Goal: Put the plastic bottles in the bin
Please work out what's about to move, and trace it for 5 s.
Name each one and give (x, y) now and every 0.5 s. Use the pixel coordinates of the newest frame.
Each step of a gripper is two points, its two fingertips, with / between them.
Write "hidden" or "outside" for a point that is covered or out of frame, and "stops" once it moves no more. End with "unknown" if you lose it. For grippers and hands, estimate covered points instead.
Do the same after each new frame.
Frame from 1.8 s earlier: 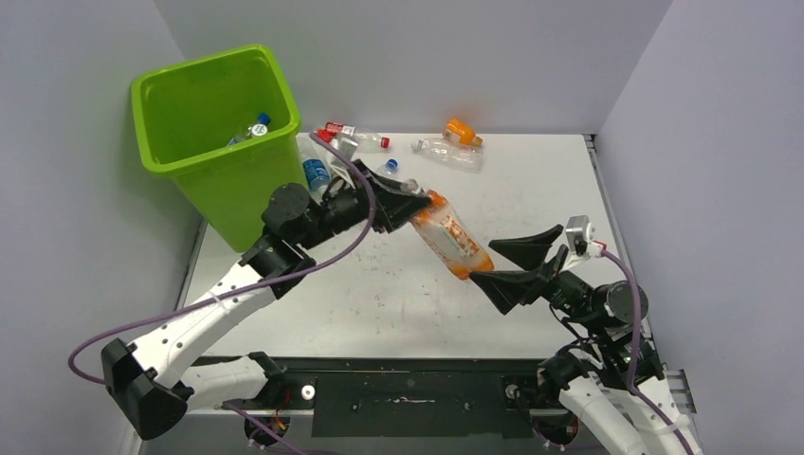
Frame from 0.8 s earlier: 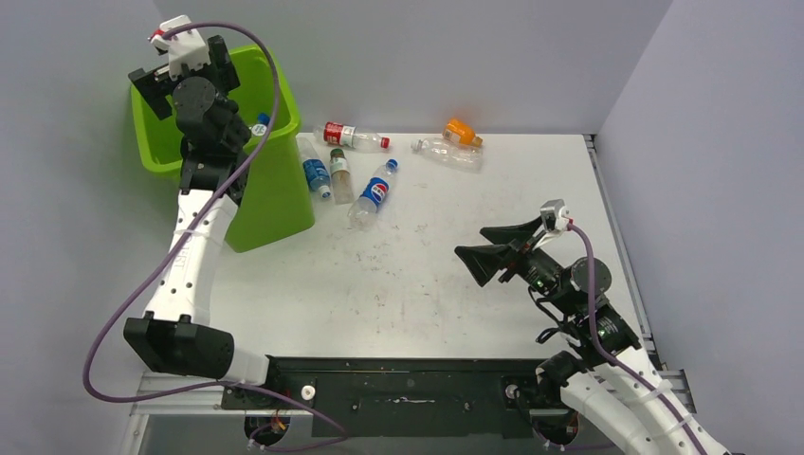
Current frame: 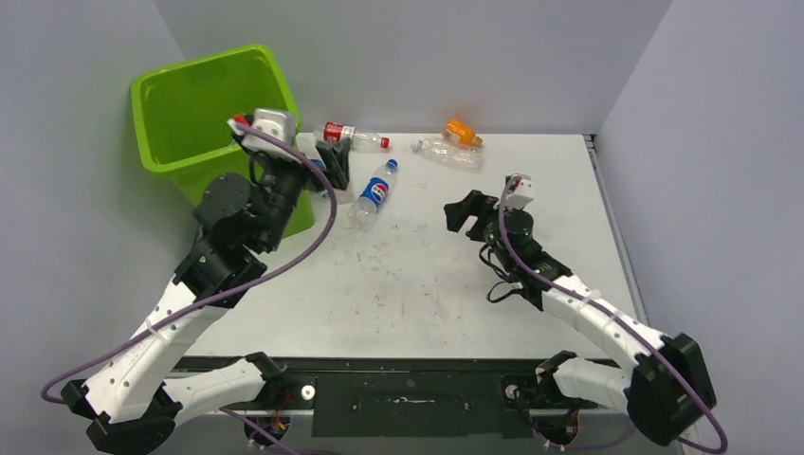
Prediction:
clear unlabelled bottle: (448, 153) (447, 154) (446, 155) (427, 161) (428, 174) (428, 185) (423, 190) (419, 195) (414, 199) (431, 231) (436, 249)
robot's left gripper: (297, 126)/(349, 136) (333, 220)/(371, 238) (344, 232)/(378, 252) (345, 235)/(379, 255) (347, 235)/(380, 256) (350, 237)/(382, 258) (355, 240)/(386, 262) (354, 240)/(385, 261) (341, 225)/(375, 235) (375, 179)/(401, 202) (412, 191)/(425, 223)
robot's right gripper: (447, 206)/(478, 212) (454, 147)/(485, 152) (447, 150)/(476, 150) (428, 159)/(456, 156) (430, 174)/(458, 173) (427, 160)/(454, 152) (415, 184)/(440, 173) (412, 203)/(431, 195) (416, 218)/(429, 211) (425, 254)/(436, 239) (425, 270)/(432, 254)

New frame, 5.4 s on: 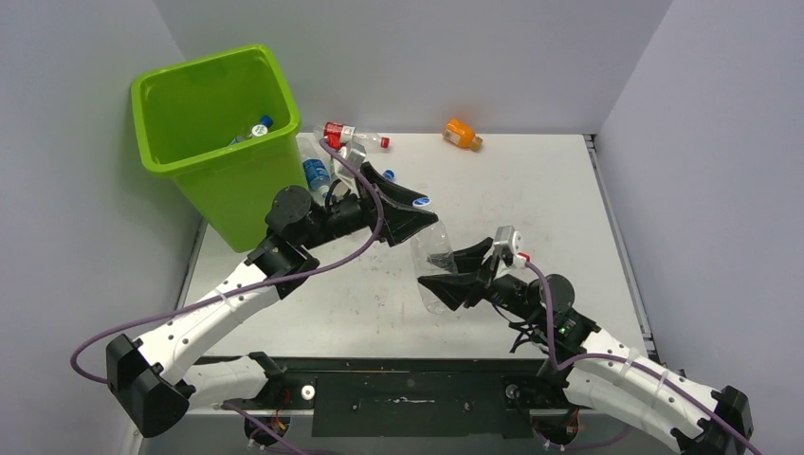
clear unlabelled bottle: (432, 259) (412, 233) (270, 132) hidden hidden (183, 157) stops
robot's left gripper: (429, 199)/(437, 214) (421, 194)/(427, 202) (235, 94)/(255, 97) (136, 52)/(154, 44) (133, 71)/(186, 49) (213, 49)/(280, 44) (336, 163)/(375, 183) (317, 223)/(354, 240) (301, 218)/(340, 230) stops
robot's right gripper: (421, 275)/(427, 258) (412, 276)/(429, 242) (464, 256)/(489, 227) (435, 261)/(461, 240) (430, 263)/(457, 242) (438, 252)/(468, 236) (429, 226)/(462, 227) (382, 223)/(412, 227) (358, 221)/(386, 228) (351, 216)/(379, 225) (351, 210)/(376, 224)

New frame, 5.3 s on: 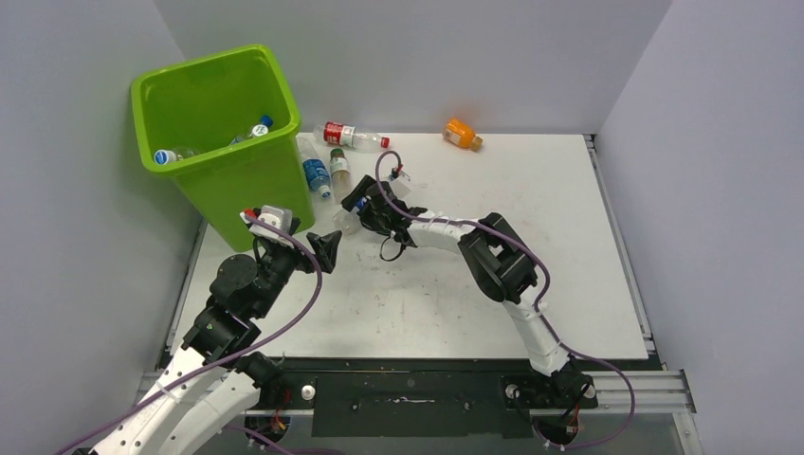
Pepsi bottle with blue cap: (366, 204) (381, 211) (431, 227) (439, 230) (424, 254) (411, 246) (342, 167) (271, 89) (266, 101) (267, 119) (268, 131)
robot's left gripper: (300, 218)/(340, 230) (299, 219)/(339, 230) (305, 218)/(343, 228) (384, 222)/(403, 237) (419, 196)/(434, 214) (436, 215)/(440, 221) (405, 174)/(413, 182) (245, 38)/(267, 40) (188, 23)/(205, 18) (187, 33)/(232, 16) (214, 35)/(271, 31)
robot's right gripper: (344, 203)/(368, 219) (367, 215)/(379, 222) (413, 245)/(429, 246) (429, 268)/(442, 255) (419, 291)/(430, 275) (417, 295)/(429, 279) (417, 283)/(443, 256) (427, 279)/(453, 254) (429, 279)/(457, 257) (430, 277)/(460, 258) (419, 242)/(456, 232)

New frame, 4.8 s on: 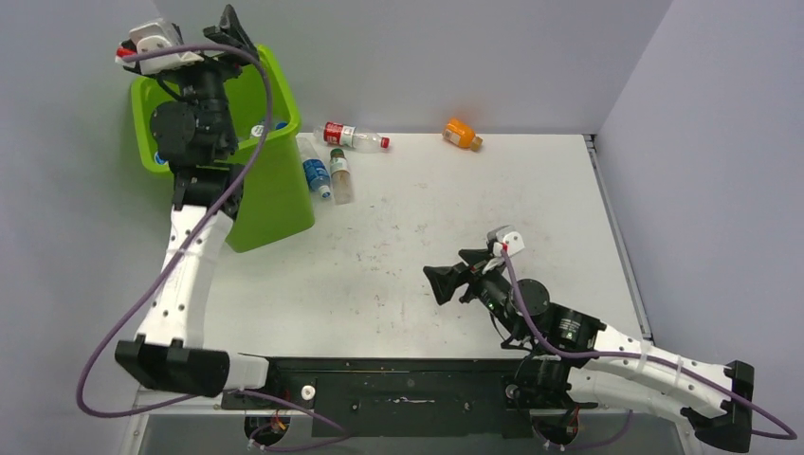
small orange bottle: (462, 134) (462, 134) (462, 135) (460, 135) (458, 136) (451, 135) (448, 138) (436, 143) (419, 156) (439, 211) (433, 246)
robot's left gripper: (175, 23)/(228, 5) (310, 142)/(353, 162) (324, 217)/(358, 233) (325, 212)/(357, 221) (326, 212)/(356, 219) (326, 212)/(357, 220) (326, 212)/(356, 220) (322, 211)/(352, 219) (338, 196)/(371, 212) (378, 206)/(393, 255) (423, 223)/(416, 267)
robot's right gripper: (424, 267)/(458, 251) (452, 187)/(485, 199) (479, 159)/(506, 171) (474, 135)/(496, 145) (464, 132)/(483, 141) (447, 141)/(469, 145) (450, 150)/(460, 151) (453, 163)/(463, 165) (430, 170)/(442, 170) (453, 232)/(466, 227) (447, 258)/(460, 250)

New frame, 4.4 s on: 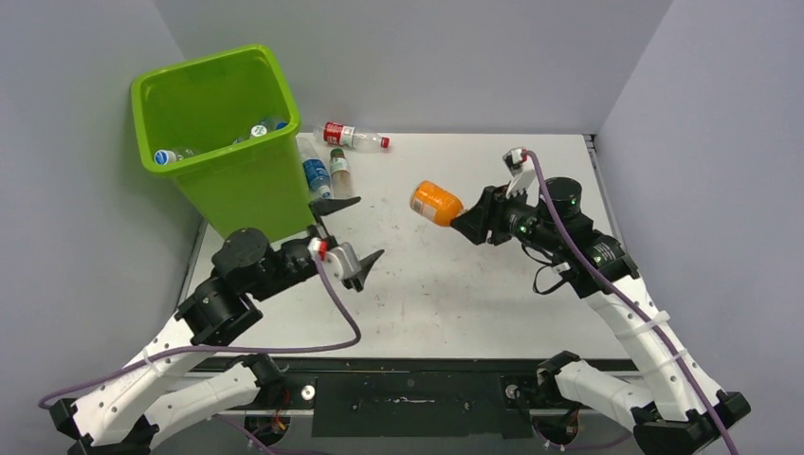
small orange bottle: (440, 206) (433, 246) (432, 247) (432, 248) (407, 234) (389, 225) (403, 239) (405, 237) (406, 235) (398, 237) (385, 245)
robot's left gripper: (365, 199)/(386, 248) (422, 223)/(416, 268) (428, 230)/(423, 259) (430, 232)/(429, 258) (405, 229)/(416, 256) (387, 222)/(401, 245) (406, 237)/(414, 259) (413, 235)/(419, 257) (410, 233)/(415, 251) (414, 237)/(419, 254) (391, 239)/(399, 264)
robot's right gripper: (453, 221)/(467, 217) (448, 257)/(460, 249) (446, 259)/(458, 251) (441, 262)/(466, 242) (475, 251)/(497, 223) (478, 250)/(501, 226) (450, 243)/(463, 220) (398, 282)/(409, 251) (390, 285)/(410, 250) (390, 273)/(417, 241) (411, 263)/(434, 226)

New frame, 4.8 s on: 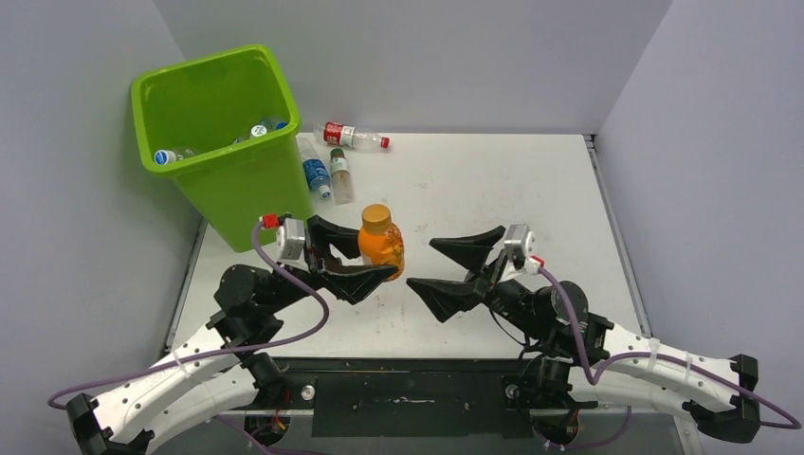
small orange bottle: (381, 243) (393, 251) (392, 250) (395, 250) (402, 256) (411, 264) (419, 271) (417, 270) (366, 218) (247, 101) hidden
robot's left gripper: (389, 237)/(397, 262) (397, 247)/(406, 272) (396, 245)/(405, 270) (398, 246)/(407, 271) (389, 240)/(404, 281) (387, 208)/(400, 243) (419, 239)/(429, 263) (427, 252)/(431, 263) (390, 203)/(402, 216) (177, 48)/(205, 42) (176, 53)/(224, 39)
robot's right gripper: (408, 276)/(430, 239) (376, 241)/(406, 205) (379, 251)/(409, 219) (379, 250)/(396, 230) (391, 255)/(407, 236) (404, 278)/(418, 251) (402, 280)/(416, 253) (402, 281)/(416, 254) (412, 285)/(431, 246) (426, 277)/(449, 240) (405, 282)/(429, 251)

